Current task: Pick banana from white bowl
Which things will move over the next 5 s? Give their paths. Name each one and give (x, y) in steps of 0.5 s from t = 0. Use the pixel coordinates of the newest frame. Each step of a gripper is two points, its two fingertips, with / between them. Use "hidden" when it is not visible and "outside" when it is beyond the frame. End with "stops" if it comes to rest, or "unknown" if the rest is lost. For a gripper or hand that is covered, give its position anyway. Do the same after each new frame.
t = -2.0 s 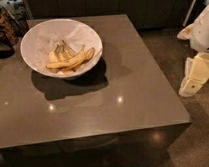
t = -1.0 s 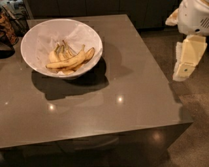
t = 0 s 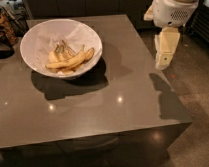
robot gripper: (159, 68)/(145, 19) (151, 62)/(136, 12) (140, 56)/(122, 8) (129, 52)/(109, 6) (119, 49)/(96, 4) (111, 49)/(85, 6) (107, 48)/(80, 5) (98, 52)/(70, 12) (91, 56)/(63, 19) (85, 59)/(58, 26) (80, 61)/(57, 33)

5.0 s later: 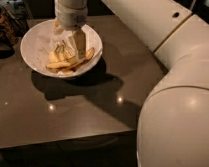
robot gripper: (80, 61)/(57, 33) (78, 62)/(58, 39) (74, 63)/(59, 46) (74, 65)/(58, 50) (74, 67)/(57, 53) (74, 69)/(59, 54) (74, 69)/(61, 56) (75, 70)/(62, 58) (76, 71)/(64, 60) (75, 70)/(65, 60) (74, 70)/(66, 60)

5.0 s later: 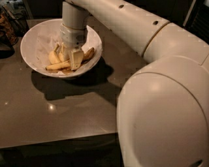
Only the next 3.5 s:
yellow banana: (69, 63) (67, 59) (65, 56) (64, 56) (64, 58) (65, 61) (68, 69) (72, 84)
robot gripper: (74, 70)/(66, 60) (73, 67)/(64, 57) (71, 64)/(62, 53) (70, 64)/(60, 53) (70, 66)/(60, 54) (72, 71)/(62, 57) (76, 82)/(66, 66) (80, 97)/(70, 80)

